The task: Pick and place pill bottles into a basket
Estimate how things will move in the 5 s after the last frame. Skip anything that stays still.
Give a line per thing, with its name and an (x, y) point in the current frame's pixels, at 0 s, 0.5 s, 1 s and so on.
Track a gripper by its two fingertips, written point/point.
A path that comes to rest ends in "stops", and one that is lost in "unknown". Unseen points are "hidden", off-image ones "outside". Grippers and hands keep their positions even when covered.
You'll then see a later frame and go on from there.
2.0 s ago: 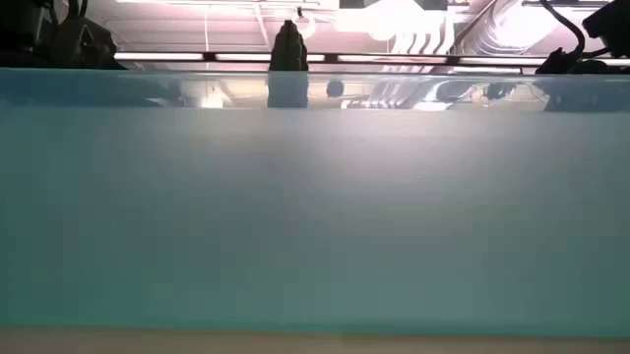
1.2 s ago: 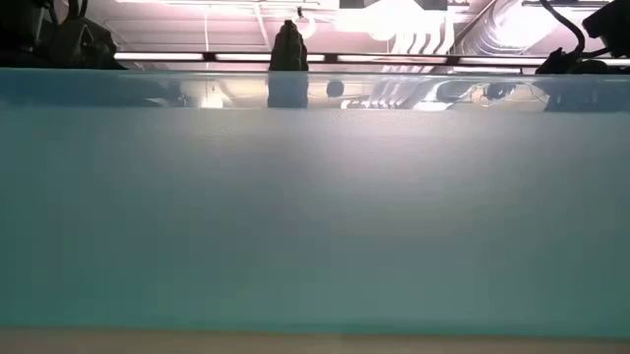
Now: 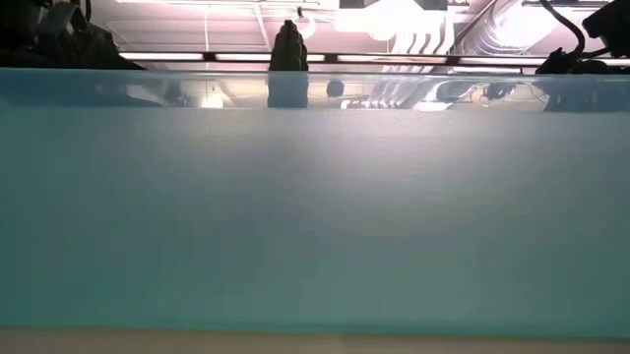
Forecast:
right gripper: (532, 83)/(542, 110) (531, 84)/(536, 110) (516, 88)/(513, 109) (485, 86)/(485, 106) (476, 69)/(478, 103) (479, 73)/(482, 106) (469, 68)/(477, 95) (435, 76)/(454, 89) (404, 113)/(435, 114) (398, 125)/(455, 117) (400, 130)/(478, 113)

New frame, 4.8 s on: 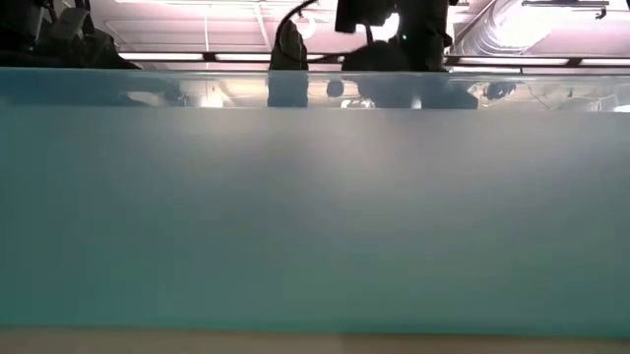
right gripper: (401, 129)/(475, 113) (399, 133)/(481, 113) (389, 147)/(453, 140) (381, 162)/(440, 159) (357, 163)/(414, 162) (348, 162)/(405, 162) (347, 164)/(404, 164) (343, 163)/(398, 163) (335, 161)/(386, 161) (325, 163)/(369, 163) (316, 166)/(352, 166)

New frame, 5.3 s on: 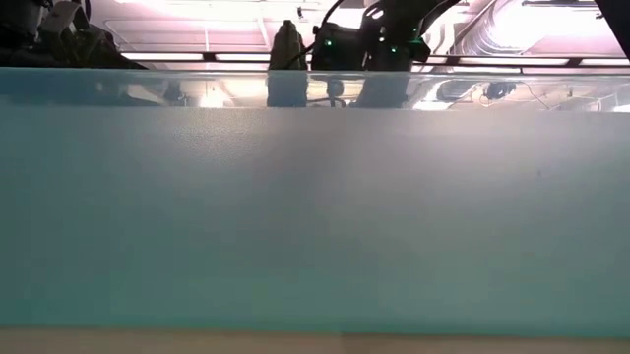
left gripper: (156, 75)/(148, 71) (156, 75)/(148, 71) (156, 75)/(148, 71) (156, 75)/(148, 71) (158, 74)/(149, 71) (161, 70)/(154, 67) (165, 64)/(160, 61) (167, 61)/(160, 50) (167, 55)/(156, 10) (128, 41)/(133, 0) outside
right gripper: (310, 167)/(343, 167) (310, 169)/(342, 169) (310, 172)/(341, 172) (310, 174)/(340, 174) (308, 173)/(338, 173) (292, 145)/(319, 149) (267, 92)/(285, 97) (249, 22)/(248, 6) (278, 6)/(276, 0) outside outside

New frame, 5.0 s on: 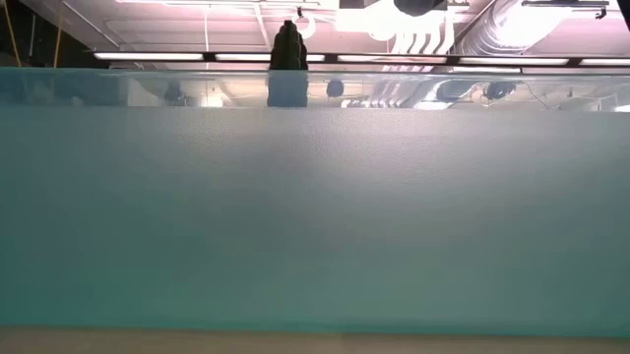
right gripper: outside outside outside outside (364, 10)/(372, 7) (364, 13)/(374, 10) (362, 18)/(373, 14) (342, 19)/(365, 23) (322, 20)/(357, 33) (301, 21)/(348, 42) (364, 22)/(375, 38)

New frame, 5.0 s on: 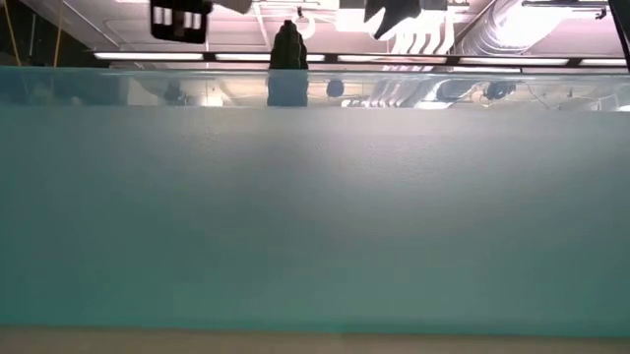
white pill bottle: (223, 0) (230, 32) (224, 53) (219, 66) (217, 69) (223, 86) (228, 164) (233, 208) (250, 242) (263, 264) (259, 267)
left gripper: (208, 0)/(213, 4) (210, 27)/(212, 62) (204, 71)/(210, 88) (198, 99)/(209, 105) (195, 103)/(207, 108) (195, 84)/(212, 118) (201, 155)/(222, 170) (219, 162)/(285, 148) outside outside outside
right gripper: (364, 22)/(375, 38) (381, 60)/(395, 67) (388, 72)/(401, 75) (392, 78)/(404, 80) (390, 78)/(403, 80) (390, 78)/(403, 80) (390, 78)/(403, 80) (390, 78)/(403, 80) (391, 78)/(403, 80) (391, 74)/(402, 78) (384, 64)/(396, 77)

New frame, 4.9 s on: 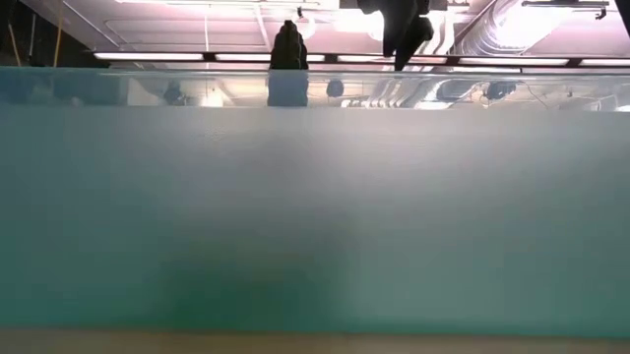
right gripper: (387, 57)/(398, 71) (374, 92)/(389, 102) (359, 130)/(393, 135) (335, 143)/(378, 148) (307, 152)/(359, 160) (289, 157)/(351, 172) (277, 154)/(341, 172) (270, 152)/(330, 170) (268, 154)/(322, 170) (282, 159)/(324, 171) (289, 166)/(327, 176)

